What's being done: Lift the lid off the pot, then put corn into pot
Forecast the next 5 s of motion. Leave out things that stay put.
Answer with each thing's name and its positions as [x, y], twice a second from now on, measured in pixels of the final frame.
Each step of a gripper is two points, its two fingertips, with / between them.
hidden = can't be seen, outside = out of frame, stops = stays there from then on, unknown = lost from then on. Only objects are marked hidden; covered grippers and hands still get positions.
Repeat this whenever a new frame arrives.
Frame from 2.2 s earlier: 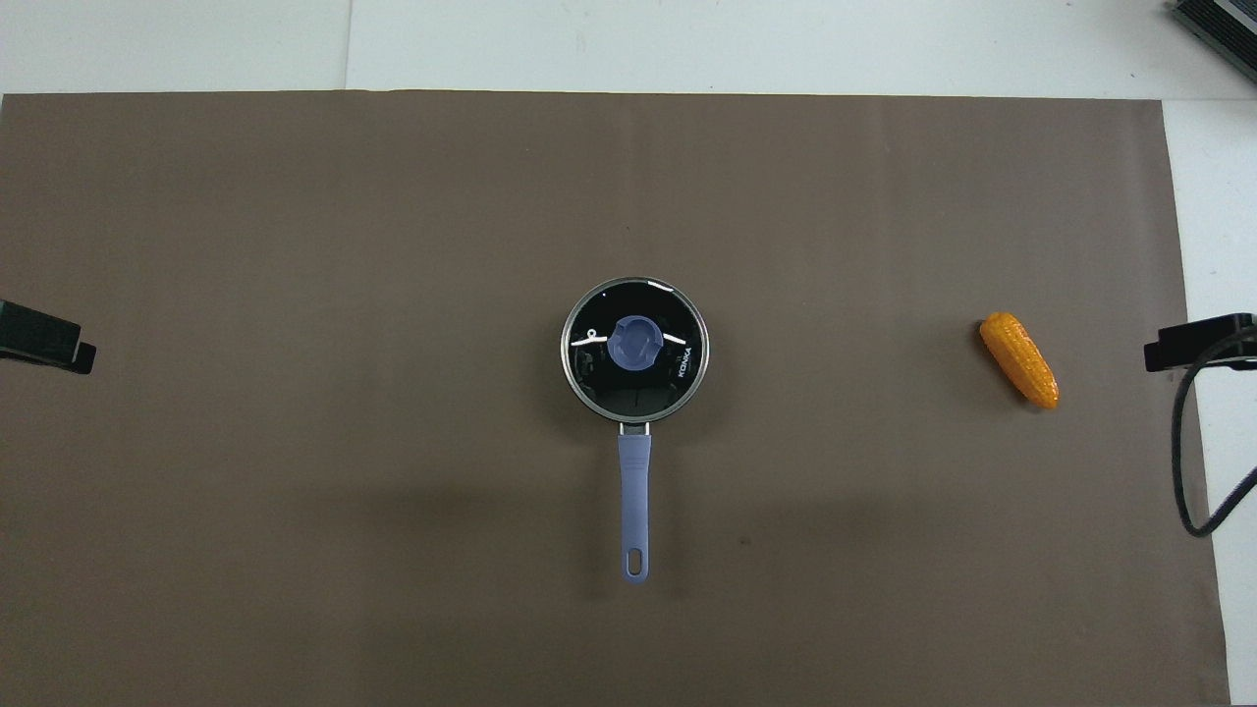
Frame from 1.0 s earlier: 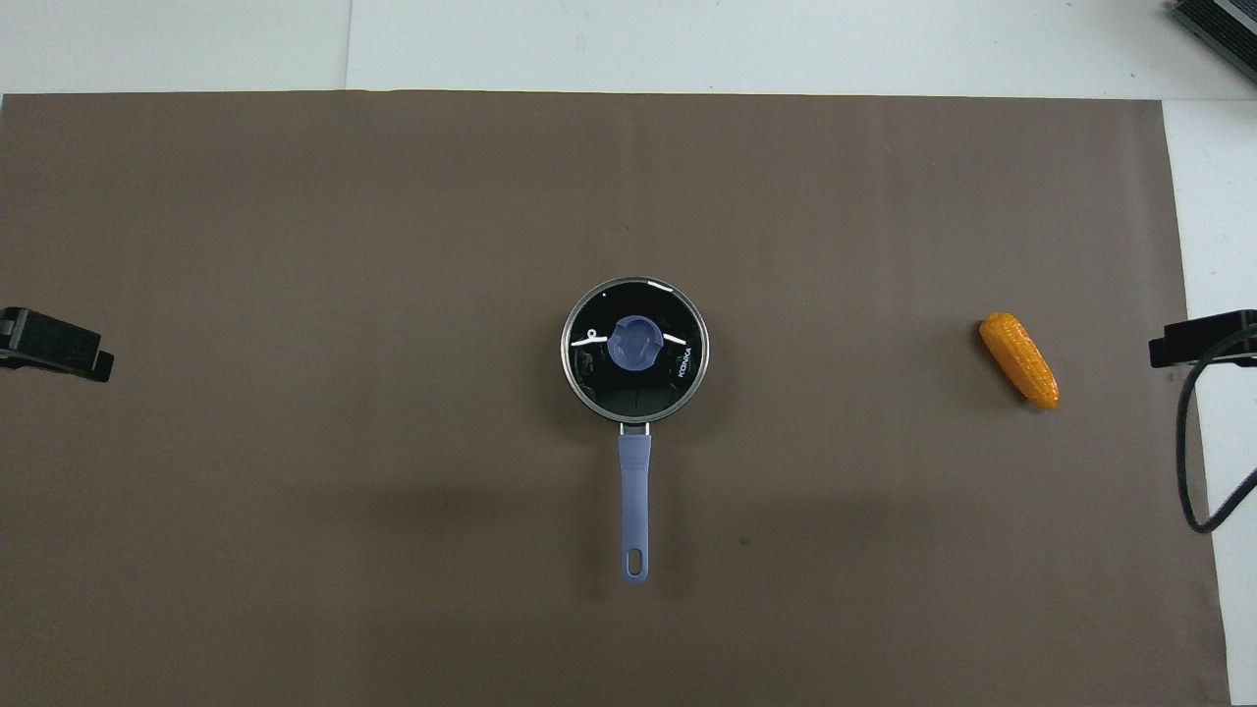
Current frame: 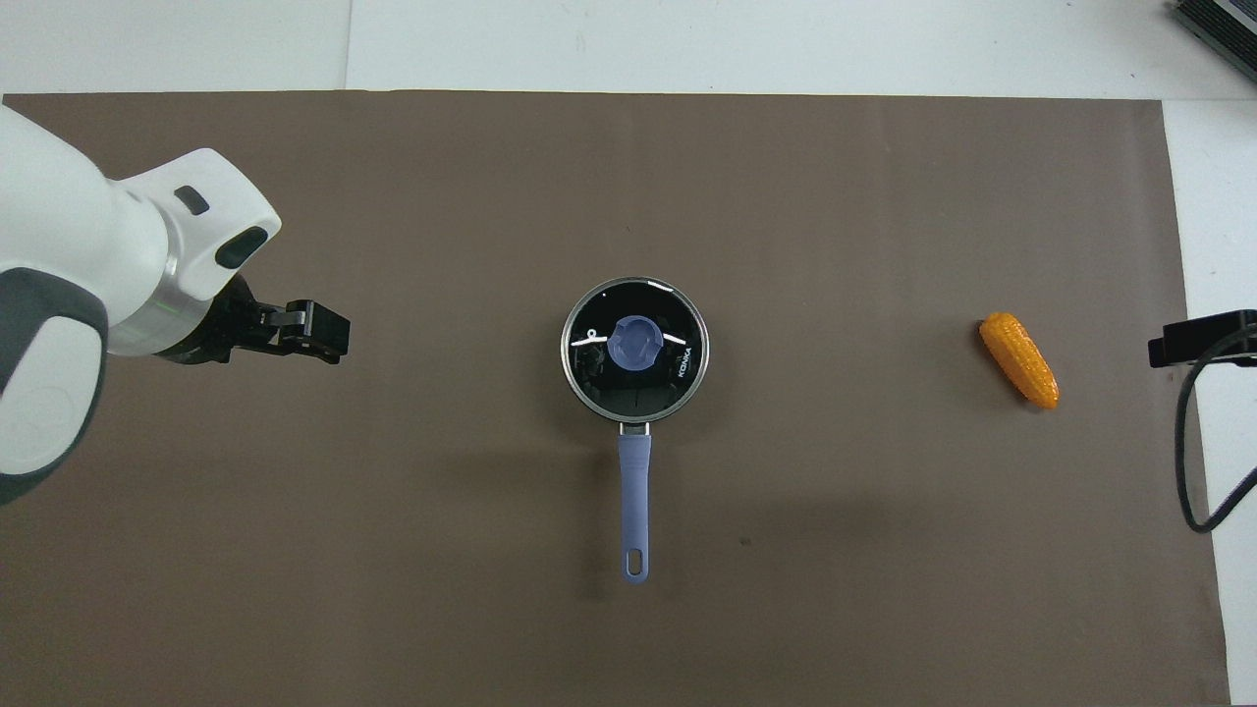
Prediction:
glass lid with blue knob: [634, 350] [634, 350] [634, 350] [634, 350] [634, 350] [634, 350] [634, 349] [634, 343] [608, 322] [500, 270] [379, 272]
orange-yellow corn cob: [1019, 359] [1019, 359] [1019, 359] [1019, 359] [1019, 359] [1017, 359] [1015, 349] [1055, 331] [1066, 350] [919, 370] hidden
robot's left gripper: [336, 349]/[234, 351] [455, 337]/[361, 352] [543, 341]/[457, 359] [619, 357]/[537, 371] [660, 351]/[580, 362] [675, 350]/[598, 357] [661, 345]/[606, 349] [659, 344]/[607, 347] [643, 322]/[586, 327] [511, 256]/[452, 269] [355, 237]/[298, 248]
robot's right gripper: outside/[1160, 353] outside/[1153, 369] [1149, 337]/[1068, 362] [1078, 321]/[1018, 358] [1049, 335]/[1003, 376] [1015, 348]/[997, 362] [1031, 319]/[1008, 331] [1080, 326]/[1054, 336] [1086, 341]/[1055, 351] [927, 366]/[893, 370] [747, 355]/[715, 356]

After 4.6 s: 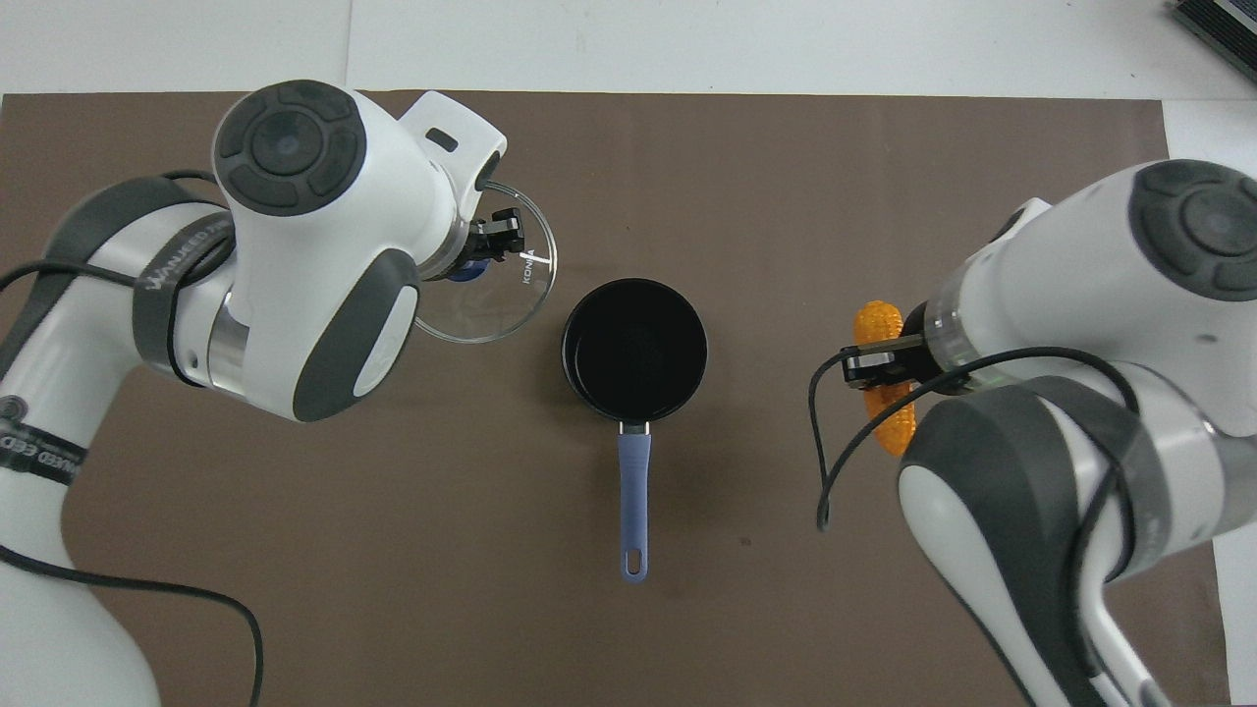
glass lid with blue knob: [475, 261] [356, 274] [252, 294] [229, 348] [202, 378] [189, 388] [173, 399] stops
orange-yellow corn cob: [888, 379] hidden hidden hidden hidden hidden hidden [634, 361] stops
robot's left gripper: [484, 249]/[426, 262] [330, 239]/[273, 249] [256, 290]/[200, 294] [225, 352]/[172, 355] [200, 380]/[149, 379] [167, 400]/[116, 396] [177, 387]/[104, 380] [229, 336]/[153, 334] [215, 323]/[129, 320] [154, 327]/[56, 322] [116, 342]/[10, 337]
robot's right gripper: [893, 374]/[859, 378] [724, 344]/[692, 345] [645, 338]/[616, 338] [650, 355]/[623, 355] [647, 354]/[620, 354] [666, 351]/[602, 353] [738, 307]/[655, 305] [951, 279]/[850, 271] [1149, 293]/[1033, 276] outside/[1165, 309] outside/[1147, 330]

